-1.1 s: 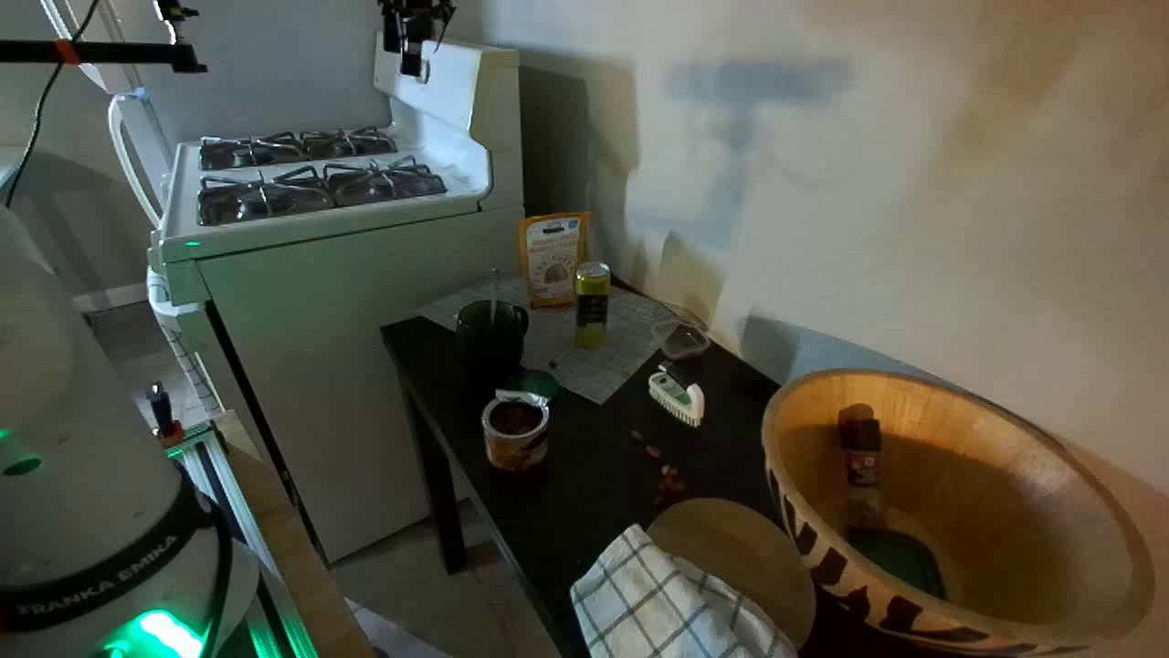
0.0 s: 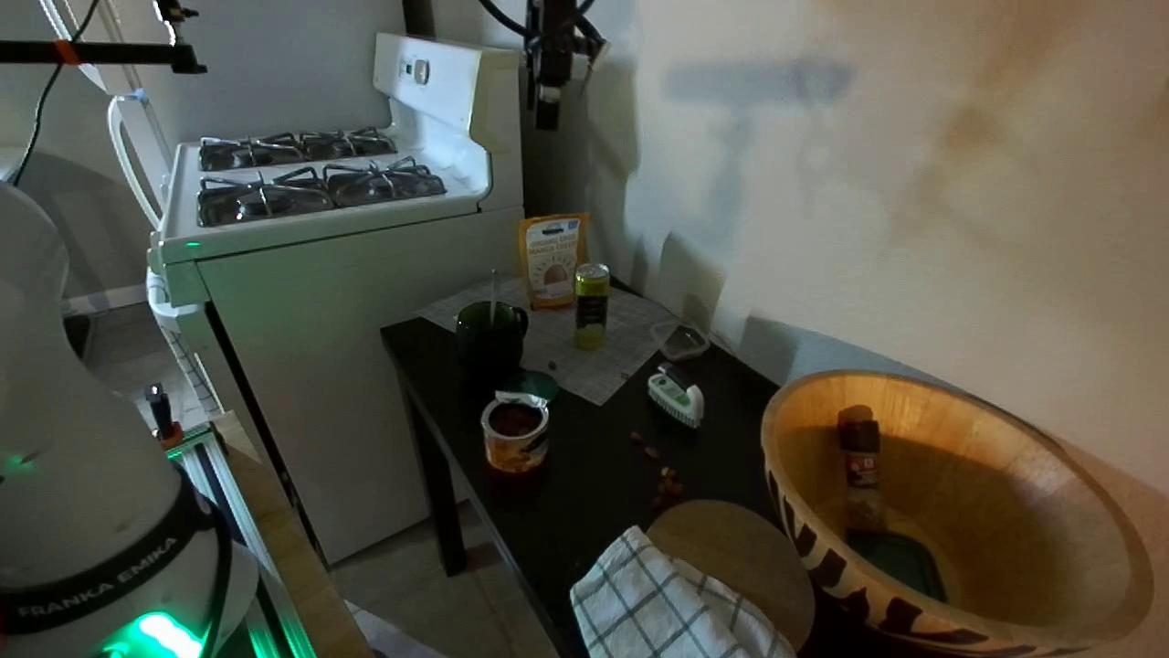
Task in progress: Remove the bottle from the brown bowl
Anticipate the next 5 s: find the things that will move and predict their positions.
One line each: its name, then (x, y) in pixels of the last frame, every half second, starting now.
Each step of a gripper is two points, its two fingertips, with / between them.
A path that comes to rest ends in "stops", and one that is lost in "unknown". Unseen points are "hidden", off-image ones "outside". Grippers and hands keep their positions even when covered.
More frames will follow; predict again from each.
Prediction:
small spice bottle with red label: (862, 475) (862, 475) (862, 475) (862, 475) (862, 475) (862, 475) (862, 475) (862, 475) (864, 474) (878, 461) (891, 449)
gripper: (548, 127)/(538, 111) (679, 248)/(665, 216) (832, 325)/(823, 271) (833, 362)/(850, 308) (906, 476)/(959, 428) (932, 488)/(997, 452) (921, 455)/(999, 428) (853, 443)/(915, 424) (829, 444)/(888, 431) (828, 439)/(881, 429) (836, 439)/(869, 433)

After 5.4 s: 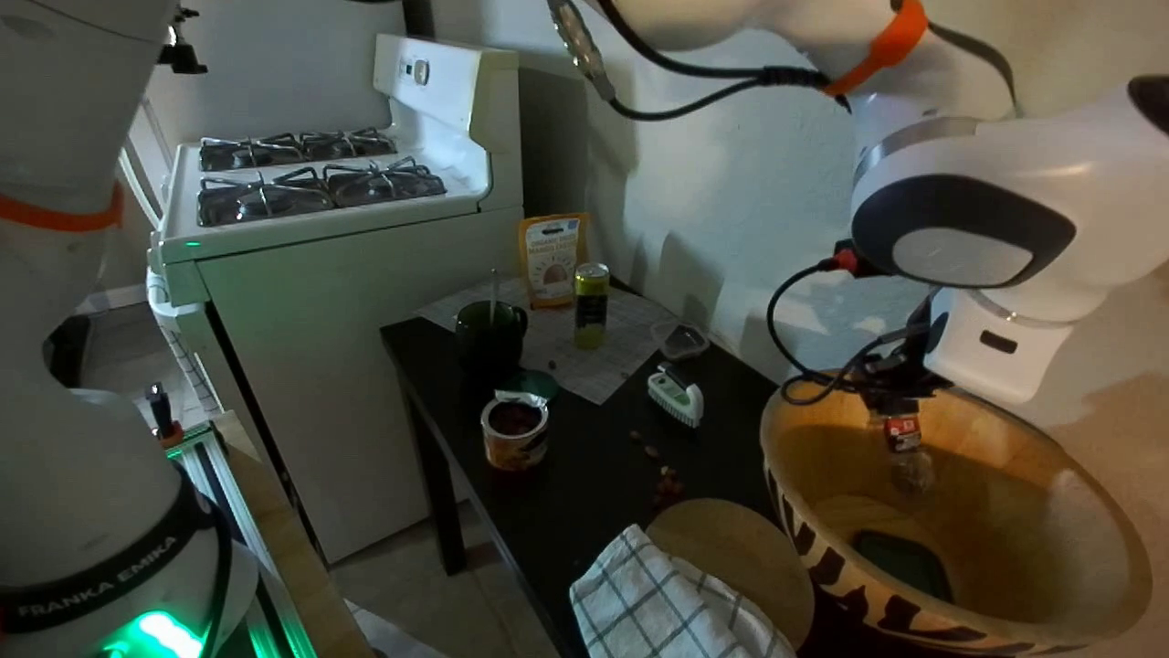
small spice bottle with red label: (902, 439) (872, 283) (705, 236) (601, 288) (606, 298) (601, 309) (595, 320) (589, 331) (583, 342) (579, 351) (583, 353)
gripper: (867, 405)/(903, 396) (842, 260)/(876, 241) (677, 209)/(701, 193) (581, 256)/(601, 243) (589, 265)/(610, 253) (588, 282)/(609, 273) (580, 294)/(602, 286) (575, 307)/(596, 298) (565, 317)/(586, 306) (560, 325)/(587, 309) (561, 317)/(602, 291)

